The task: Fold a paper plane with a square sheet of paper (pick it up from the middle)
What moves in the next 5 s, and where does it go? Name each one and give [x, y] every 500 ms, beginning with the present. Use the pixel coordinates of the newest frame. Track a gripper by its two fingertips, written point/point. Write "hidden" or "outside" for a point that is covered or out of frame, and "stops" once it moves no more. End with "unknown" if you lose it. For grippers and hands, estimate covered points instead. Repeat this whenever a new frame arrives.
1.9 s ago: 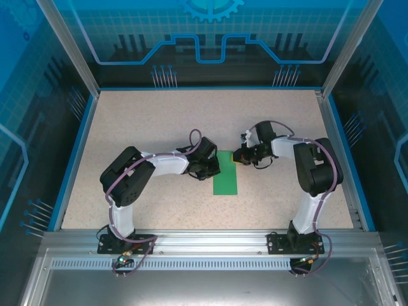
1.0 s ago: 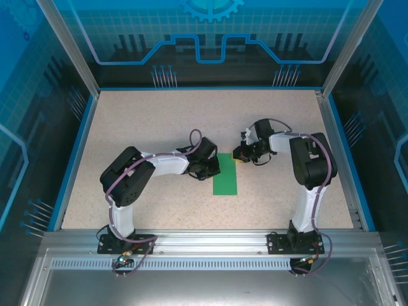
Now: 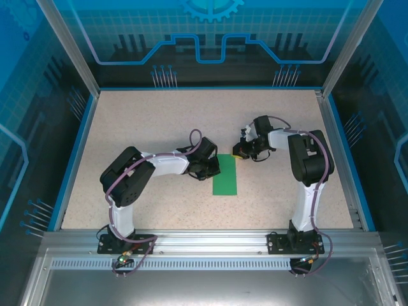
robot's right gripper: [232, 155]/[232, 155] [233, 151]/[233, 151] [234, 154]/[234, 154] [233, 151]/[233, 151] [232, 155]/[232, 155] [231, 162]/[231, 162] [232, 167]/[232, 167] [234, 175]/[234, 175] [233, 177]/[233, 177] [234, 183]/[234, 183] [234, 192]/[234, 192]

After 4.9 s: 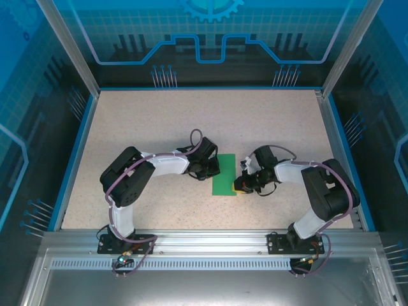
robot's left gripper: [216, 174]/[216, 174] [216, 174]/[216, 174] [216, 174]/[216, 174] [216, 174]/[217, 174] [216, 174]/[216, 174] [214, 175]/[217, 174] [206, 174]/[215, 170] [207, 175]/[216, 169] stops
robot's right gripper: [233, 190]/[233, 190] [234, 192]/[234, 192] [234, 184]/[234, 184] [232, 158]/[232, 158] [233, 155]/[233, 155] [234, 156]/[234, 156] [233, 167]/[236, 168] [231, 175]/[234, 176] stops

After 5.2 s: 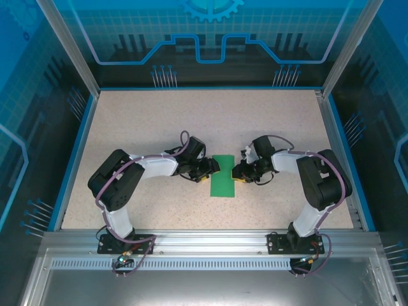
robot's left gripper: [208, 177]/[218, 171] [212, 176]/[221, 171] [210, 175]/[221, 170] [211, 174]/[222, 169] [213, 174]/[223, 169] [214, 172]/[222, 168] [216, 171]/[222, 168] stops
robot's right gripper: [232, 178]/[235, 179] [233, 178]/[235, 179] [233, 178]/[235, 179] [233, 178]/[235, 179] [233, 178]/[235, 179] [233, 178]/[235, 179] [233, 174]/[237, 175] [220, 189]/[231, 185] [213, 197]/[225, 188] [215, 194]/[222, 188] [220, 190]/[221, 189]

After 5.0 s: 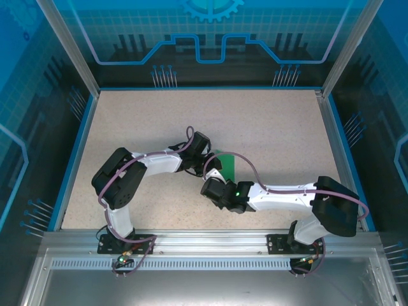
green folded paper sheet: [222, 175] [220, 172] [212, 166] [205, 170] [200, 173] [207, 173] [214, 173] stops
robot's left gripper: [218, 170]/[221, 169] [200, 165]/[210, 159] [181, 168]/[191, 162] [177, 167]/[185, 161] [176, 170]/[184, 165] [178, 169]/[185, 164] [192, 173]/[195, 170] [206, 178]/[207, 177] [208, 176]/[210, 175] stops
robot's right gripper: [220, 190]/[221, 189] [215, 185]/[215, 185] [209, 172]/[209, 172] [213, 163]/[213, 163] [217, 165]/[217, 165] [219, 167]/[219, 167] [213, 179]/[213, 179] [213, 183]/[214, 183] [208, 186]/[215, 184] [205, 189]/[215, 184] [210, 186]/[214, 184]

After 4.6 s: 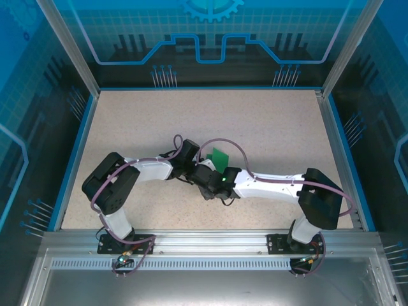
robot's left gripper: [209, 176]/[211, 175] [209, 176]/[211, 175] [206, 176]/[209, 174] [201, 175]/[204, 173] [203, 176]/[206, 175] [204, 175]/[207, 174] [205, 176]/[207, 176] [207, 181]/[208, 180] [205, 184]/[207, 183] stops
robot's right gripper: [206, 188]/[215, 184] [213, 186]/[215, 185] [216, 185]/[216, 185] [223, 183]/[223, 183] [226, 182]/[226, 182] [223, 176]/[223, 176] stops

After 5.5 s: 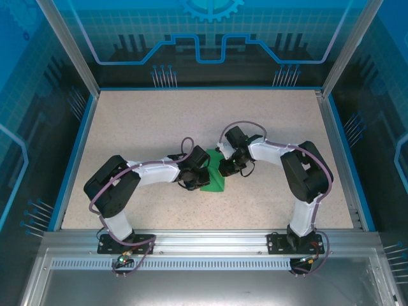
robot's left gripper: [204, 184]/[206, 184] [204, 184]/[206, 184] [204, 184]/[205, 184] [204, 184]/[205, 184] [205, 178]/[209, 177] [213, 169]/[213, 169] [213, 172]/[213, 171] [212, 175]/[212, 175] stops
robot's right gripper: [222, 174]/[222, 174] [223, 174]/[223, 174] [221, 173]/[221, 173] [221, 174]/[222, 174] [221, 174]/[222, 174] [221, 174]/[222, 174] [221, 174]/[222, 174] [221, 174]/[222, 174] [220, 167]/[225, 165] [215, 180]/[216, 180] [215, 184]/[217, 184]

